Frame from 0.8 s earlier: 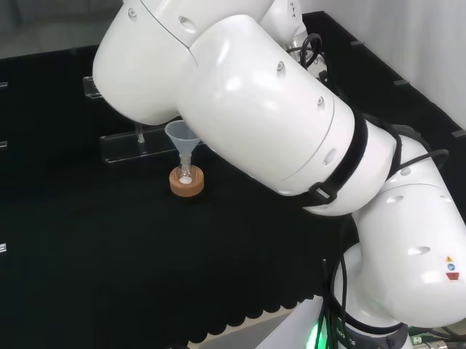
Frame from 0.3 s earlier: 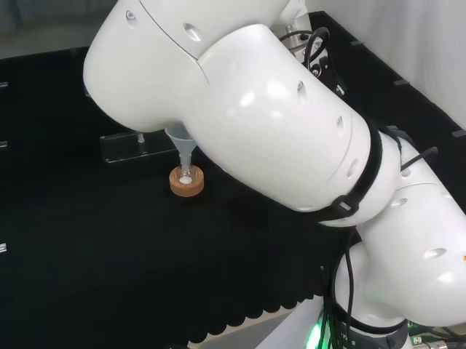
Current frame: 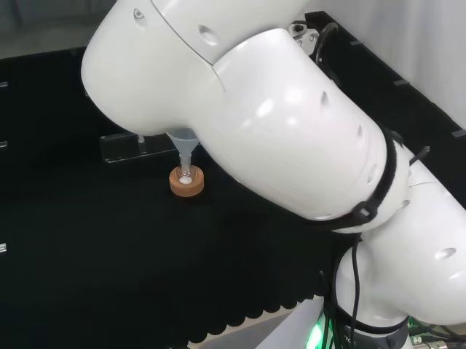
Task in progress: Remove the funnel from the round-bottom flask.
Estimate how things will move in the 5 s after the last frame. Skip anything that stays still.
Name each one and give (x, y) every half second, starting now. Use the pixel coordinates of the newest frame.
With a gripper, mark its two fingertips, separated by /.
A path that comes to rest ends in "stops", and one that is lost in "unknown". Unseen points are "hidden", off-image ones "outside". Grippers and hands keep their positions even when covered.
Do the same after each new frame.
robot gripper: (282, 127)/(300, 103) (255, 125)/(268, 97) (229, 131)/(234, 100) (212, 138)/(217, 108) (196, 144)/(200, 115) (183, 149)/(186, 123) (183, 146)/(186, 131) (183, 138)/(186, 125) (180, 116)/(183, 103) (177, 110)/(180, 97) (175, 108)/(178, 95)

